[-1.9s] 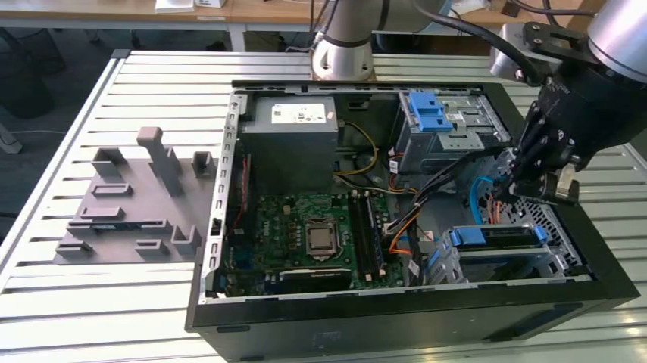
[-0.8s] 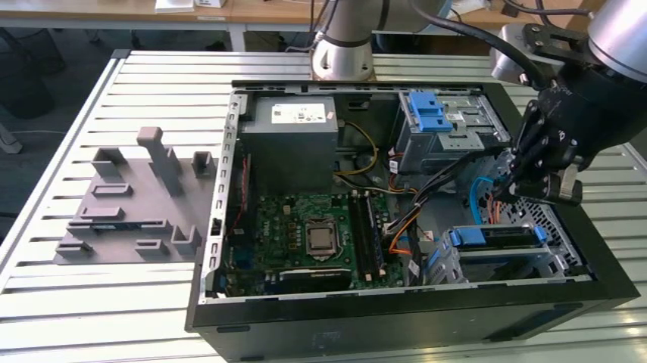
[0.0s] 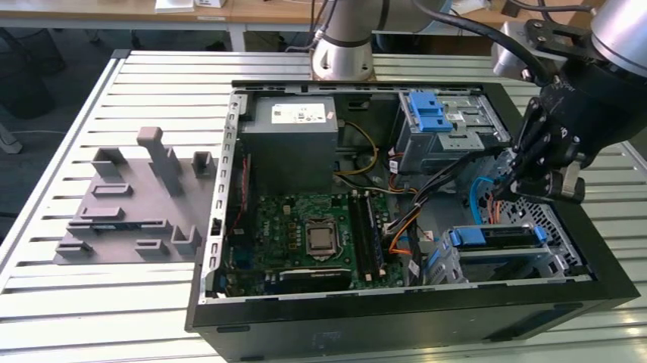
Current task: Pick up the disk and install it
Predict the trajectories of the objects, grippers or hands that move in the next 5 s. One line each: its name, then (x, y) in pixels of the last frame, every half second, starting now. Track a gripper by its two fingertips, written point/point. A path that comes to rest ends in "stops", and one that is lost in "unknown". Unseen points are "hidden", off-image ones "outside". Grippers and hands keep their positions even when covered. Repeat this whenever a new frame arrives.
gripper: (507, 195)/(507, 195) (507, 195)/(507, 195) (506, 194)/(506, 195) (506, 193)/(506, 193) (507, 191)/(507, 192) (509, 190)/(509, 191) (510, 190)/(510, 190) (512, 188)/(512, 189) (514, 187)/(514, 188) (517, 185)/(517, 186) (518, 178)/(519, 188)

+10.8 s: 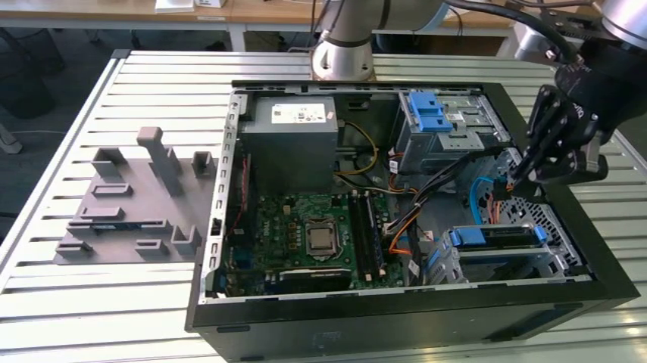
gripper: (522, 178)/(524, 187) (522, 177)/(524, 186) (521, 177)/(523, 186) (518, 180)/(520, 189) (517, 185)/(519, 194) (518, 186)/(520, 194) (518, 189)/(519, 193) (517, 192)/(519, 196) (518, 194)/(520, 198) stops

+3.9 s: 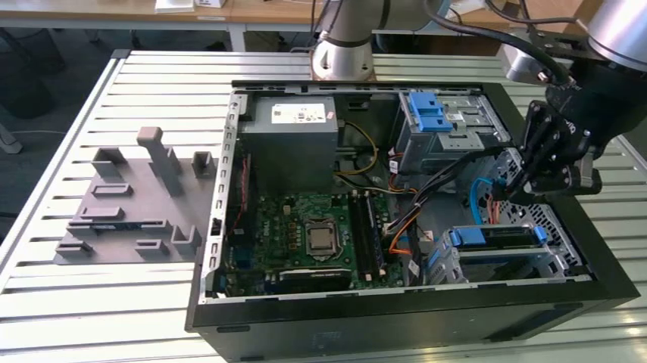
gripper: (518, 193)/(520, 198) (519, 195)/(521, 199) (520, 197)/(521, 201) (520, 201)/(521, 206) (521, 204)/(523, 209) (521, 205)/(523, 209) (518, 207)/(520, 211) (519, 209)/(521, 213) (520, 210)/(522, 214) (519, 214)/(522, 219) (519, 216)/(521, 220)

